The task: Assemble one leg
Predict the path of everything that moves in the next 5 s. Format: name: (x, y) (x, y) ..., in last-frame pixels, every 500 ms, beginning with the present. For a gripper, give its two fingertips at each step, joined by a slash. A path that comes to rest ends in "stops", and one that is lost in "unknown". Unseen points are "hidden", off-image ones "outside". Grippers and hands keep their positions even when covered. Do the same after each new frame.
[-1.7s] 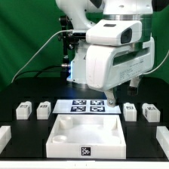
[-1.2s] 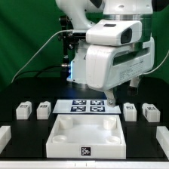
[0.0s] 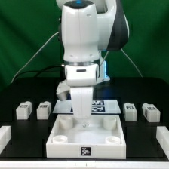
white square tabletop: (86, 137) (85, 137) (84, 138) (98, 141) (123, 146) (127, 146) (129, 146) stops
gripper: (83, 125)/(83, 115) (86, 126)/(87, 120) (86, 123)/(86, 122) (86, 123)/(86, 122) (110, 131)/(110, 130) (121, 132)/(121, 131) (121, 136)/(119, 129) (121, 139)/(118, 126) (121, 140)/(118, 126) (129, 120)/(137, 110) (139, 111)/(158, 104)

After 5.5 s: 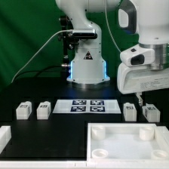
white table leg with markers: (151, 113) (151, 113) (151, 113) (151, 113) (153, 113) (154, 112) (153, 106) (151, 88) (152, 88) (153, 87) (159, 97)
gripper: (146, 105)/outside (146, 105)/outside (145, 110)/(167, 107) (144, 114)/(167, 111) (147, 114)/(164, 112) (150, 113)/(161, 112) (150, 113)/(160, 112) (145, 89)/(156, 86) (139, 89)/(152, 86) (148, 79)/(163, 76) (147, 83)/(163, 81)

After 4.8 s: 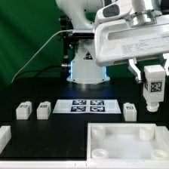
white square tabletop: (129, 146) (129, 146) (129, 146) (129, 146) (130, 145) (130, 145) (126, 144) (129, 144) stops
white table leg with markers: (154, 87) (167, 112) (165, 127) (161, 131) (161, 135) (163, 134) (156, 138) (158, 138) stops
gripper: (146, 81)/(161, 78) (158, 100)/outside (157, 119)/outside (153, 125)/(167, 122) (152, 128)/(167, 126) (154, 126)/outside (148, 130)/(164, 130) (151, 131)/outside (143, 132)/outside (143, 132)/outside (143, 129)/outside

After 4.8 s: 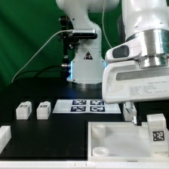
white table leg with markers: (158, 137) (158, 137) (158, 137) (158, 137) (158, 138) (159, 138) (161, 139) (162, 139) (164, 138) (163, 139) (163, 139)
gripper: (143, 126)/outside (143, 131)/outside (148, 132)/(167, 130) (150, 131)/(166, 131) (155, 131)/(166, 135) (159, 130)/(162, 136) (154, 129)/outside (142, 132)/outside (152, 135)/outside (156, 133)/outside (159, 133)/(161, 140)

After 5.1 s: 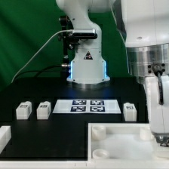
gripper: (160, 132)/(162, 140) (155, 130)/outside (145, 132)/outside (150, 134)/outside (156, 132)/(167, 138) (160, 133)/(162, 140) (153, 130)/outside (145, 133)/outside (151, 136)/outside (159, 134)/outside (166, 136)/(167, 143)

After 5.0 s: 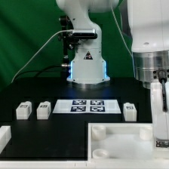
white table leg with markers: (162, 141) (162, 141) (162, 141) (161, 141) (160, 141) (160, 141) (158, 141) (160, 141) stops
gripper: (166, 136)/(167, 143) (158, 129)/outside (148, 130)/outside (148, 135)/outside (155, 136)/outside (157, 136)/outside (153, 135)/(167, 139) (154, 135)/(166, 140) (164, 135)/outside (162, 136)/(167, 142) (165, 136)/(165, 143)

